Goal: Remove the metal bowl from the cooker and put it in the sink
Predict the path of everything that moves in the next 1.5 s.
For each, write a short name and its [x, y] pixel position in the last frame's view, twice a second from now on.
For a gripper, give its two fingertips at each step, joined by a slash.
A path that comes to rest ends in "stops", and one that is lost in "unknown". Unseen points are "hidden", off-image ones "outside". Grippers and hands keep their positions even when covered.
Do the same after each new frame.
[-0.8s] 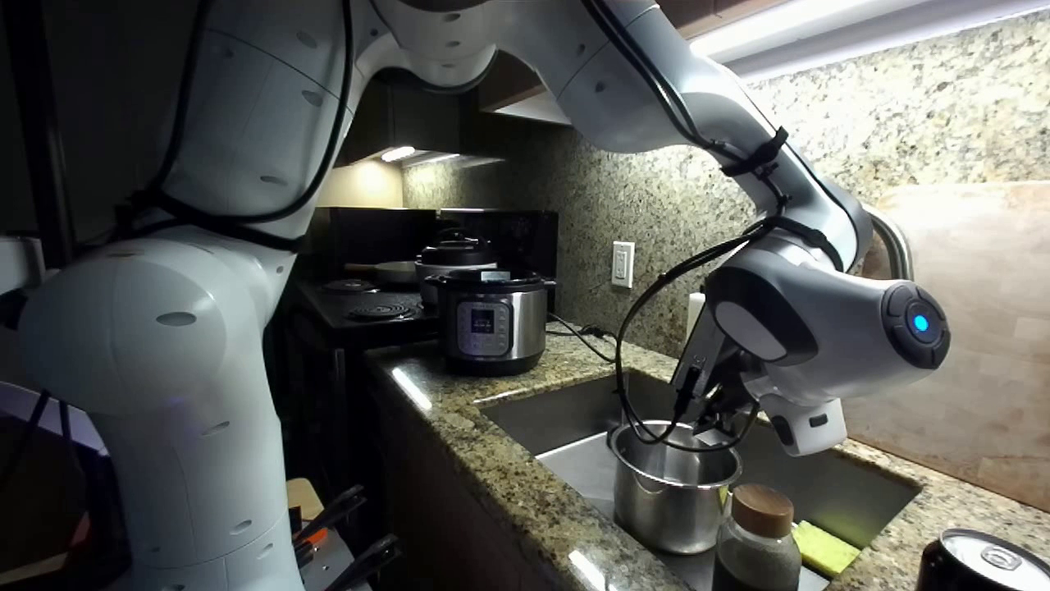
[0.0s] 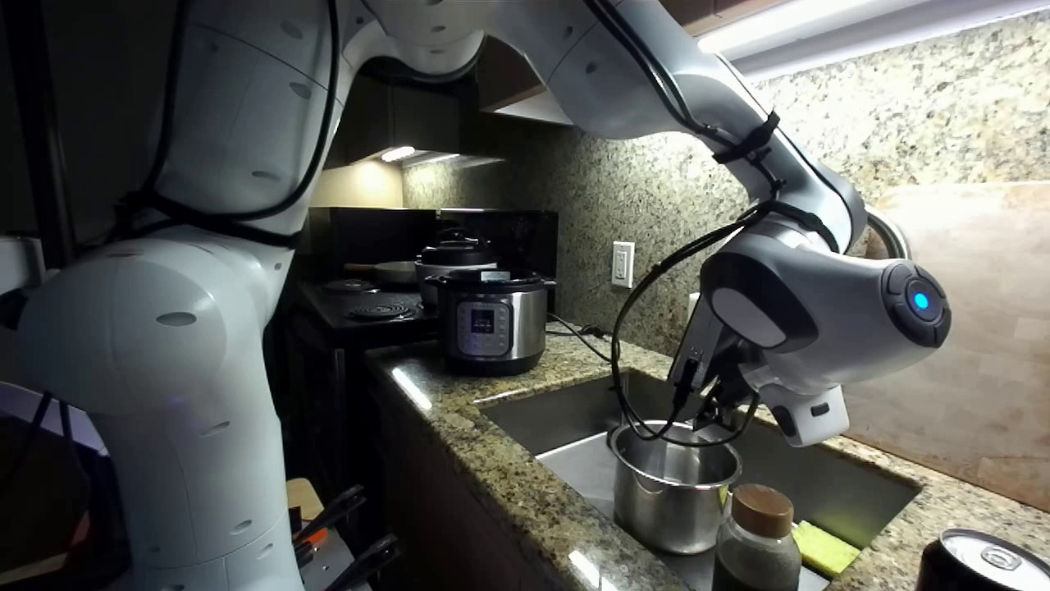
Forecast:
gripper: [689, 421]/[708, 372] [675, 436]/[693, 385] [658, 423]/[674, 372] [649, 414]/[665, 362]

